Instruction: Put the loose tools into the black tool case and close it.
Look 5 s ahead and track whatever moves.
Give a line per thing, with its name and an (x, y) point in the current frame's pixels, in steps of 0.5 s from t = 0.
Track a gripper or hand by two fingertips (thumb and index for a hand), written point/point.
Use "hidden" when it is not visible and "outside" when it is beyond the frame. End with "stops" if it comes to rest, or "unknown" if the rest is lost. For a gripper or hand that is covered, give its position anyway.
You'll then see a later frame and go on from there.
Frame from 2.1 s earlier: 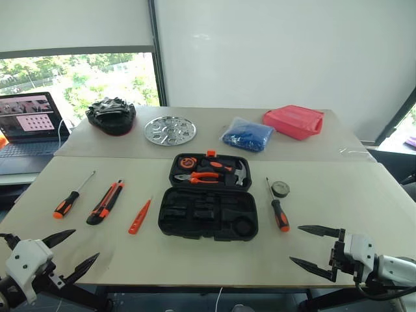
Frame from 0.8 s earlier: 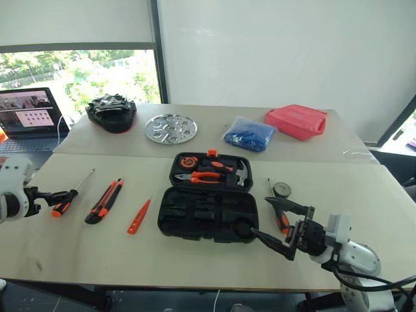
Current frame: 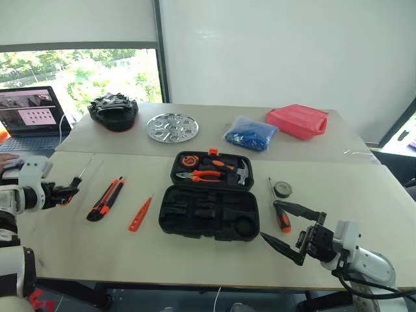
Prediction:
black and orange screwdriver: (75, 183) (182, 180) (207, 186) (201, 192) stops
left gripper: (77, 188)/(78, 192) (174, 178)/(172, 187) (197, 181)/(193, 190) (192, 187)/(187, 196) (191, 188)/(187, 197) (195, 187)/(192, 197) (197, 185)/(196, 192) (196, 190)/(194, 194) (191, 190)/(190, 198) (156, 190)/(158, 215) (148, 200)/(151, 229)
right gripper: (274, 202)/(260, 232) (315, 208)/(294, 235) (324, 213)/(298, 237) (321, 215)/(294, 239) (317, 215)/(291, 239) (314, 213)/(289, 237) (311, 211)/(286, 236) (309, 210)/(284, 235) (316, 219)/(289, 242) (336, 240)/(308, 259) (309, 207)/(285, 220)

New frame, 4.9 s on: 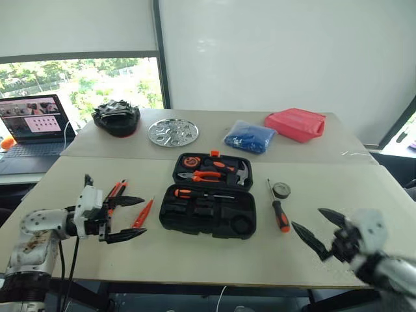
black and orange screwdriver: (278, 208) (272, 204) (243, 190) (222, 191) (224, 201) (224, 201) (226, 201) (226, 201) (227, 201) (228, 201) (223, 202)
left gripper: (145, 200)/(147, 229) (155, 199)/(160, 228) (154, 198)/(162, 227) (155, 199)/(164, 228) (155, 203)/(163, 231) (154, 202)/(163, 231) (152, 203)/(161, 231) stops
right gripper: (318, 209)/(291, 222) (279, 199)/(264, 210) (245, 187)/(242, 196) (229, 189)/(226, 195) (233, 197)/(232, 206) (230, 189)/(227, 206) (229, 185)/(228, 203) (239, 194)/(238, 198) (236, 196)/(236, 199) (244, 191)/(244, 195) (246, 195)/(246, 199)

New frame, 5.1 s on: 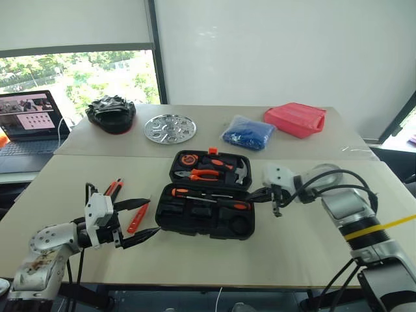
orange voltage tester pen: (138, 216) (140, 216) (139, 216) (139, 216) (139, 216) (139, 216) (155, 209) (197, 199) (192, 203) stops
left gripper: (151, 201)/(161, 228) (151, 201)/(161, 228) (138, 205)/(150, 231) (106, 215)/(123, 239) (120, 214)/(132, 229) (135, 214)/(142, 219) (153, 207)/(156, 212) (190, 194)/(190, 204) (187, 197)/(184, 207) (188, 198)/(186, 208) (192, 196)/(189, 206)
right gripper: (246, 196)/(246, 200) (220, 199)/(220, 202) (223, 192)/(222, 199) (239, 188)/(234, 205) (246, 193)/(241, 219) (253, 198)/(248, 232) (257, 200)/(251, 237) stops

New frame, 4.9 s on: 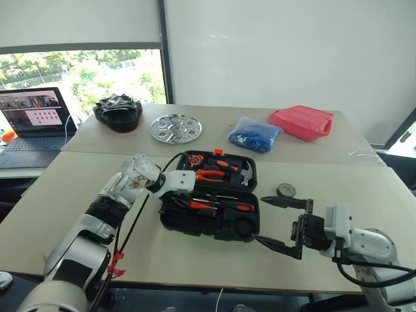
orange and black utility knife: hidden hidden hidden hidden (109, 200) (111, 199) (105, 201) (136, 197) (201, 219) (196, 219) (196, 220)
left gripper: (190, 198)/(188, 208) (196, 188)/(194, 199) (192, 198)/(191, 203) (186, 196)/(187, 202) (122, 208)/(137, 218) (59, 227)/(86, 234) (104, 195)/(124, 200) (134, 192)/(144, 200) (198, 211)/(198, 231) (191, 209)/(188, 227) (196, 205)/(191, 224)
right gripper: (260, 199)/(252, 235) (259, 199)/(250, 235) (257, 197)/(248, 233) (257, 197)/(248, 232) (257, 199)/(248, 233) (256, 200)/(246, 233) (254, 198)/(244, 232) (260, 201)/(249, 234) (273, 208)/(262, 242) stops

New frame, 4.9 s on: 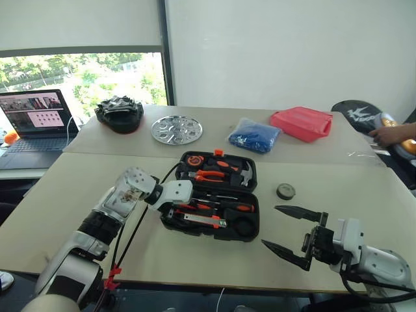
roll of black tape: (285, 191) (285, 191) (285, 191) (285, 191) (285, 191) (283, 192) (284, 191) (285, 190) (287, 193) (255, 205) (248, 220)
left gripper: (194, 209)/(188, 228) (206, 190)/(202, 211) (202, 205)/(199, 214) (197, 213)/(195, 217) (195, 215)/(193, 218) (191, 216)/(190, 221) (173, 207)/(175, 224) (155, 198)/(161, 226) (157, 197)/(164, 225) (158, 201)/(164, 229) (161, 205)/(166, 234)
right gripper: (274, 207)/(261, 240) (272, 205)/(259, 239) (271, 206)/(258, 239) (270, 206)/(257, 238) (269, 205)/(256, 238) (270, 204)/(257, 235) (279, 196)/(266, 220) (288, 188)/(275, 205) (284, 193)/(278, 204) (253, 207)/(249, 215) (246, 222)/(243, 231)
human hand on the right: (369, 134)/(374, 141) (361, 139)/(363, 146) (364, 142)/(366, 148) (367, 143)/(369, 150) (363, 140)/(365, 147) (363, 144)/(367, 151) (366, 143)/(369, 149) (369, 141)/(372, 148) (372, 141)/(376, 149) outside outside

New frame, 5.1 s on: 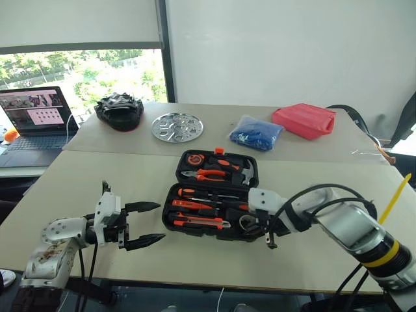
black and orange screwdriver: (205, 194) (207, 194) (206, 194) (205, 194) (204, 195) (204, 200) (204, 205) (203, 207) (203, 207) (202, 208) (201, 210)
black and orange screwdriver: (226, 203) (228, 203) (227, 203) (226, 203) (226, 204) (226, 209) (227, 214) (227, 216) (227, 216) (225, 217) (225, 220)
orange voltage tester pen: (193, 205) (194, 205) (193, 205) (192, 205) (192, 206) (192, 212) (191, 217) (191, 220) (190, 220) (189, 221) (188, 224)
orange and black utility knife: (198, 221) (199, 221) (198, 221) (198, 221) (198, 222) (198, 228) (198, 235) (198, 239) (198, 239) (195, 239) (195, 242)
roll of black tape: (249, 223) (248, 226) (248, 226) (246, 225) (247, 226) (248, 232) (249, 238) (250, 241) (250, 241) (248, 242) (248, 246)
black plastic tool case: (213, 196) (214, 196) (213, 196) (213, 196) (213, 196) (213, 201) (213, 206) (213, 209) (213, 208) (211, 206) (211, 203)
left gripper: (161, 205)/(166, 235) (149, 198)/(158, 224) (148, 198)/(156, 215) (157, 201)/(159, 211) (164, 205)/(163, 209) (163, 199)/(162, 203) (162, 193)/(162, 196) (170, 182)/(169, 185) (179, 180)/(177, 183) (175, 180)/(174, 183) (168, 181)/(167, 185)
right gripper: (246, 225)/(244, 234) (250, 211)/(250, 233) (265, 209)/(264, 224) (262, 206)/(262, 215) (260, 206)/(261, 209) (259, 201)/(259, 204) (258, 195)/(258, 198) (249, 186)/(249, 189) (250, 189)/(250, 192) (251, 187)/(251, 190) (256, 187)/(256, 190)

